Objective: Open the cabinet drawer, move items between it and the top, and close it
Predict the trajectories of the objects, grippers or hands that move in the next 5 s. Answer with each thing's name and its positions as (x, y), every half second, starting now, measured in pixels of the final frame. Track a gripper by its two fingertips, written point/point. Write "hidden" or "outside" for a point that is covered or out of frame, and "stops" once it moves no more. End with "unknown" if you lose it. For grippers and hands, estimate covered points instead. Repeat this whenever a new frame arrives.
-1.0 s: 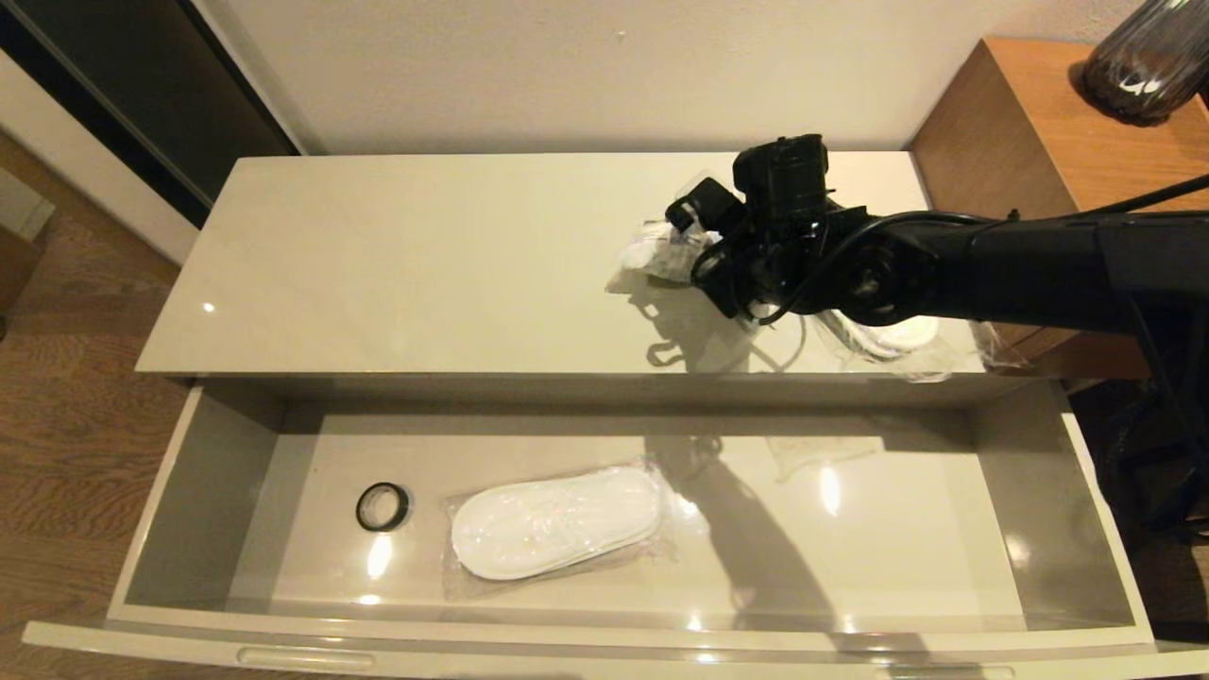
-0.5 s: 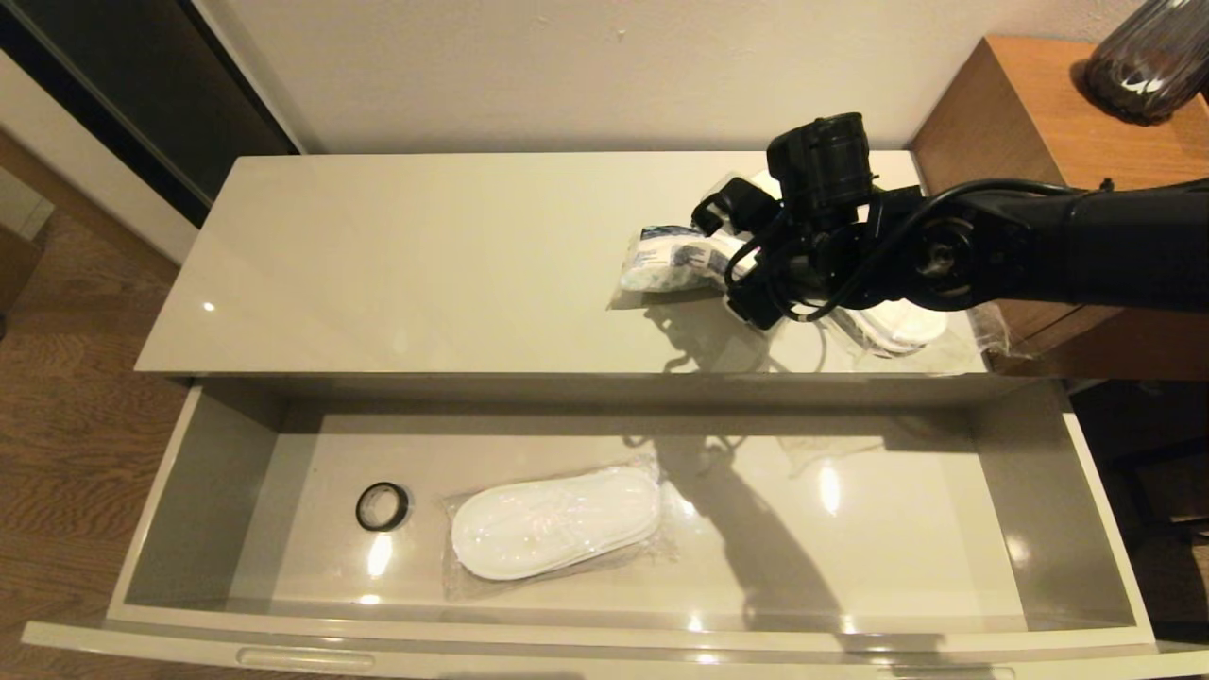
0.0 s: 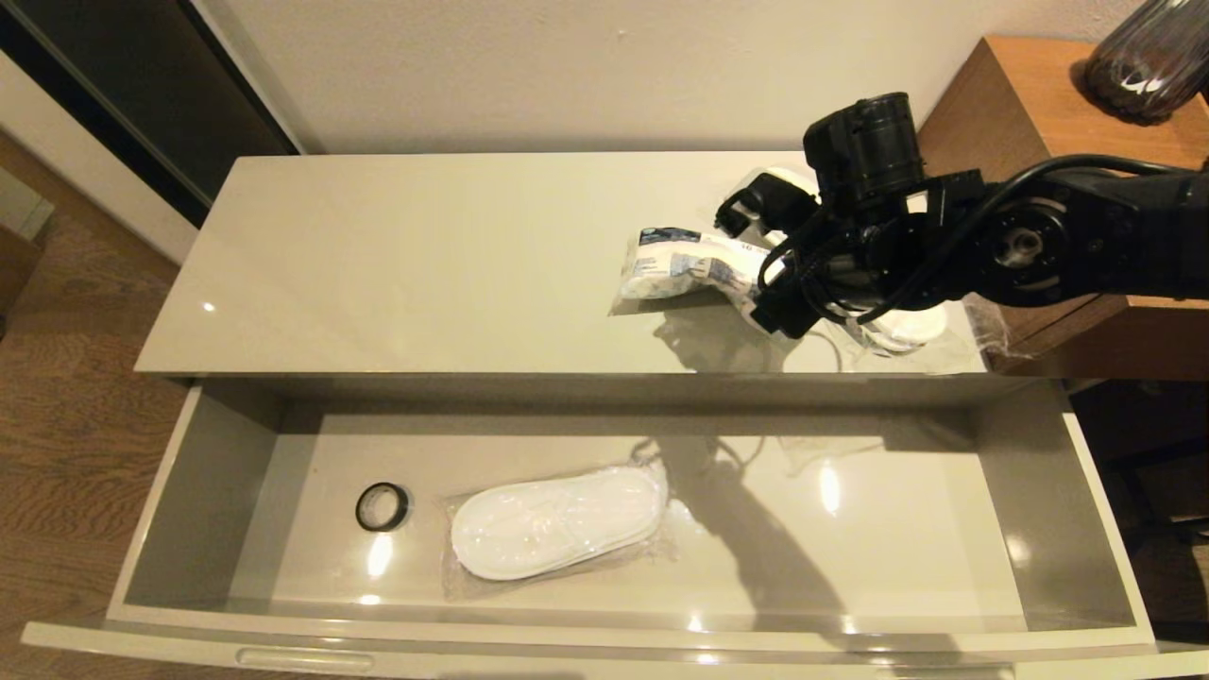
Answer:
glossy cream cabinet drawer: (616, 525) (616, 525) (616, 525) (616, 525) (616, 525) (616, 525) (616, 525) (616, 525) (616, 525) (616, 514) (617, 480)
black tape roll: (382, 506) (382, 506) (382, 506) (382, 506) (382, 506) (382, 506) (382, 506) (382, 506) (382, 506) (384, 496) (390, 465)
wrapped white slippers: (557, 521) (557, 521) (557, 521) (557, 521) (557, 521) (557, 521) (557, 521) (557, 521) (557, 521) (558, 510) (560, 477)
robot's right gripper: (745, 307)/(811, 240) (801, 330)/(857, 272) (906, 332)/(909, 330) (1105, 501)/(1109, 500) outside outside outside outside outside outside (947, 655)/(950, 656)

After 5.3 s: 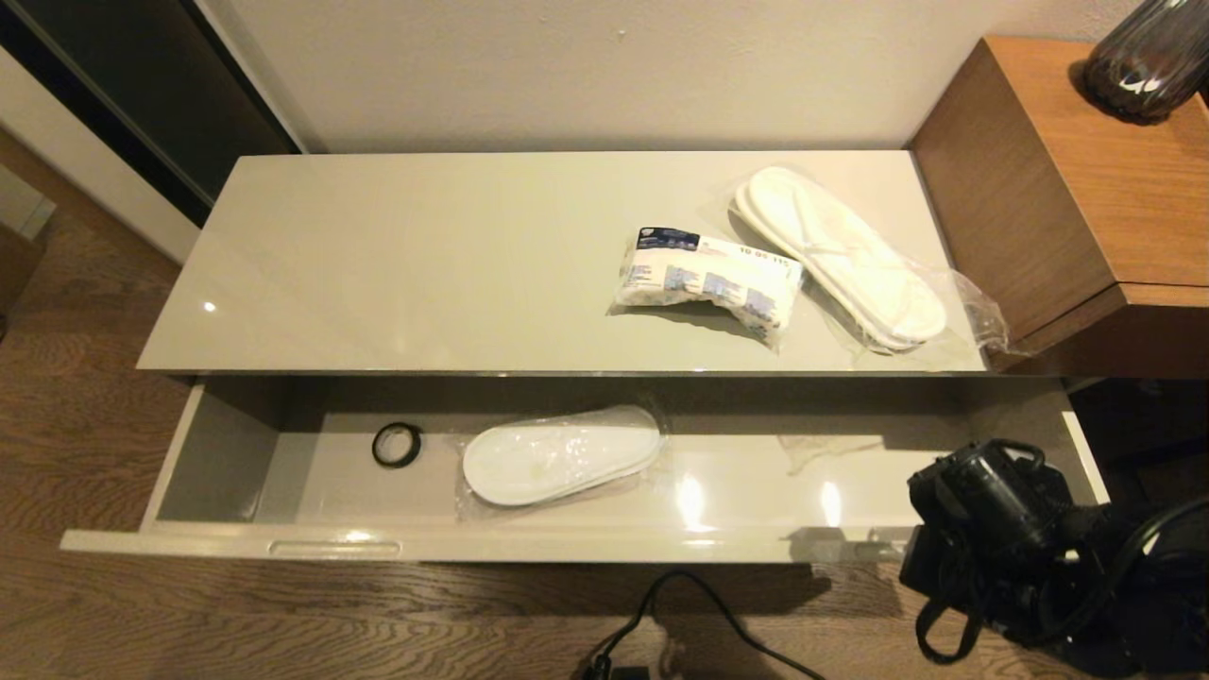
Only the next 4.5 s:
glossy cream cabinet drawer: (618, 457) (620, 416) (622, 374) stops
robot's right gripper: (934, 561)/(937, 563) (956, 461)/(959, 462) (980, 443)/(983, 445) (1026, 452)/(1030, 454) outside outside outside outside outside outside

